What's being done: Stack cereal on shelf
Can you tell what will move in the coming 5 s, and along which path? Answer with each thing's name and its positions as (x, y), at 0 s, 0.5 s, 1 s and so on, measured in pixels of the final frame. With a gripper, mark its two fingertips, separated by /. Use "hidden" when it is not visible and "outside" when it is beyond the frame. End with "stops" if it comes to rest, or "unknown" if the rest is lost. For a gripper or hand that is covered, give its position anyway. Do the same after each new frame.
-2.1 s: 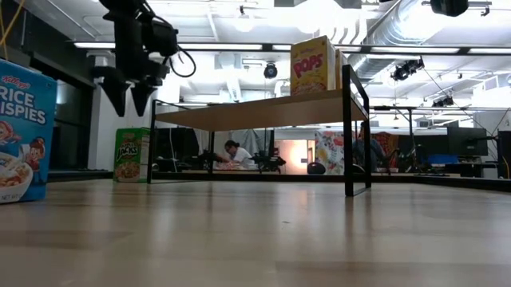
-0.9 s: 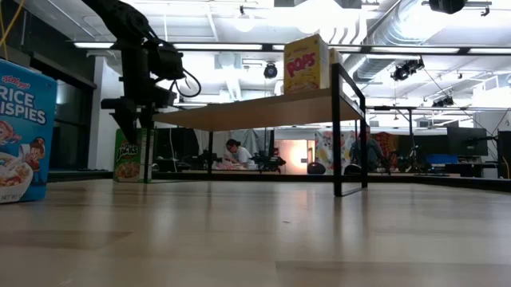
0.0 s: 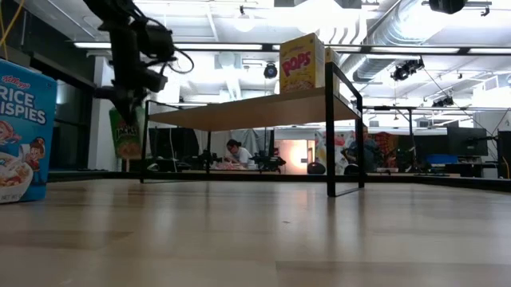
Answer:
green Apple Jacks cereal box: (129, 133) (141, 72) (191, 26) (224, 40) (236, 53) (241, 59) (244, 63) (247, 66) stops
robot's left gripper: (136, 119)/(130, 122) (134, 61)/(133, 66) outside (226, 27)/(219, 26) (240, 40)/(234, 41) (242, 44)/(233, 45) (247, 43)/(238, 44) (244, 28)/(236, 29) outside outside outside
robot's right gripper: outside outside outside outside/(372, 1) outside/(367, 0) outside outside outside outside/(365, 0) outside outside

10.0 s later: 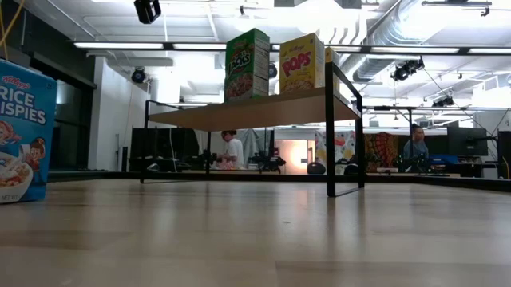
green Apple Jacks cereal box: hidden hidden hidden (265, 14) (270, 30) (277, 49) (278, 51) (280, 57) (283, 60) (287, 65) (286, 69)
yellow Corn Pops cereal box: (302, 65) (302, 65) (302, 65) (302, 65) (302, 65) (302, 65) (302, 65) (306, 64) (311, 62) (319, 61) (318, 60)
robot's right gripper: outside outside outside outside (271, 28)/(280, 35) (273, 31)/(282, 37) (273, 32)/(282, 38) (273, 38)/(282, 43) (276, 39)/(285, 44) (279, 47)/(288, 52) (277, 51)/(287, 55)

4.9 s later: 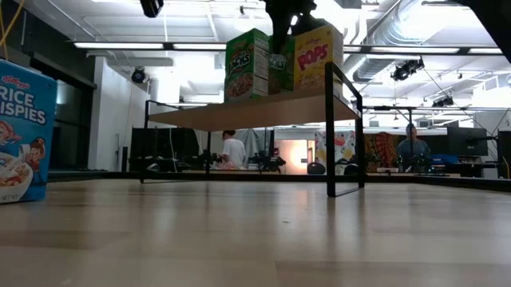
green Apple Jacks cereal box: (287, 68) (282, 73) (279, 73) (275, 74) stops
robot's right gripper: (277, 51)/(287, 56) (276, 58)/(286, 62) (272, 57)/(285, 63) (264, 52)/(283, 62) (272, 21)/(288, 34) (321, 13)/(329, 18) (333, 71)/(333, 71) (322, 81)/(322, 81) (319, 76)/(319, 76) (317, 77)/(317, 77) (310, 98)/(310, 98)

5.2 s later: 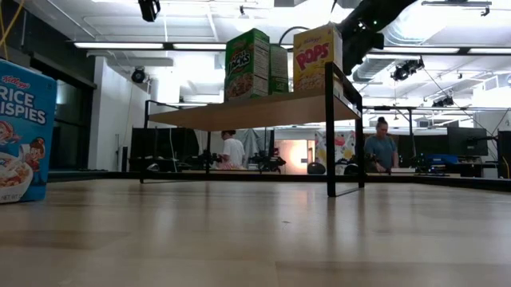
robot's right gripper: (308, 92)/(308, 92) (317, 87)/(317, 87) (322, 84)/(322, 84) (324, 81)/(324, 81) (325, 83)/(325, 83) (327, 81)/(327, 81) (326, 81)/(326, 81) (323, 80)/(323, 80) (321, 78)/(321, 78) (319, 76)/(319, 76) (301, 78)/(301, 78)

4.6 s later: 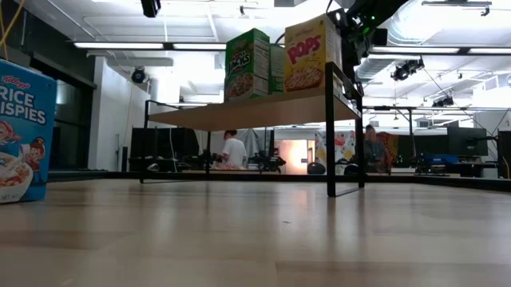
robot's left gripper: outside outside outside (192, 6)/outside (193, 49)/(199, 27) (193, 50)/(199, 30) (193, 51)/(199, 31) (183, 27)/(186, 6) (176, 22)/(178, 0) (187, 64)/(195, 56) (221, 82)/(221, 82)
robot's right gripper: (319, 74)/(319, 74) (291, 74)/(291, 74) (275, 79)/(275, 79) (271, 73)/(271, 73) (269, 70)/(269, 70) (266, 68)/(266, 68) (264, 66)/(264, 66) (293, 30)/(293, 30) outside outside outside

